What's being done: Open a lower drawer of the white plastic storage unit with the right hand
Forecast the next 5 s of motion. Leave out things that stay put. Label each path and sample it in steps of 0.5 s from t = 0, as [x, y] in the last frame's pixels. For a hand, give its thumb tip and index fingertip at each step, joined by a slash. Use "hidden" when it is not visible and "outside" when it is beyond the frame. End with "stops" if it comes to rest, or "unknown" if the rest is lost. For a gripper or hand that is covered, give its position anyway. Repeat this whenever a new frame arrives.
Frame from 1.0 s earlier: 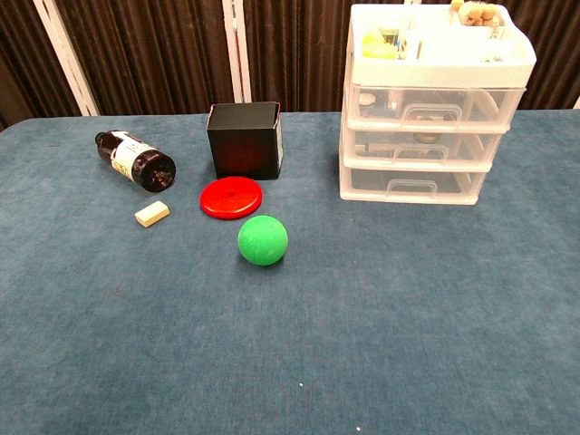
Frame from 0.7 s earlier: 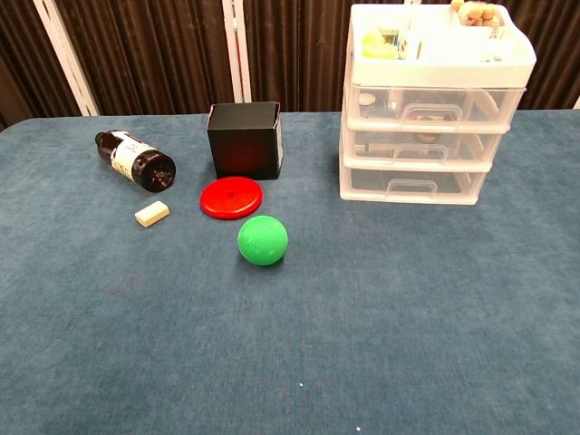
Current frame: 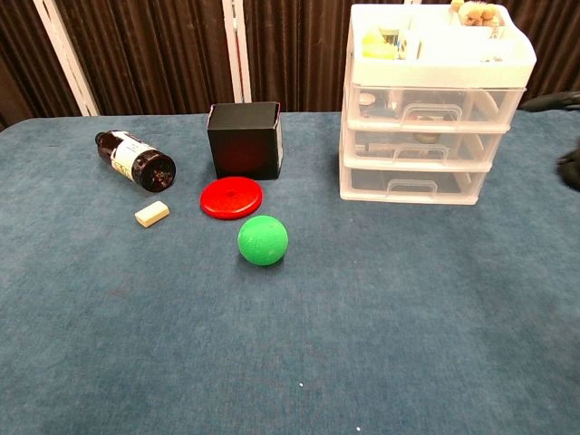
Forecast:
white plastic storage unit: [430, 102] [430, 102] [430, 102] [427, 103] [418, 105] stops
translucent plastic drawer with small items: [420, 150] [420, 150] [420, 150] [418, 150] [407, 152] [404, 157] [402, 160] [402, 160] [402, 161] [400, 167] [399, 174]
right robot hand: [520, 107]/[559, 165] [420, 141]/[441, 172] [409, 153]/[418, 171] [396, 159]/[410, 166] [374, 161]/[396, 161] [365, 178]/[388, 180] [372, 173]/[390, 194] [399, 140]/[422, 191] [424, 151]/[453, 183] [428, 174]/[457, 181] [431, 179]/[463, 199]

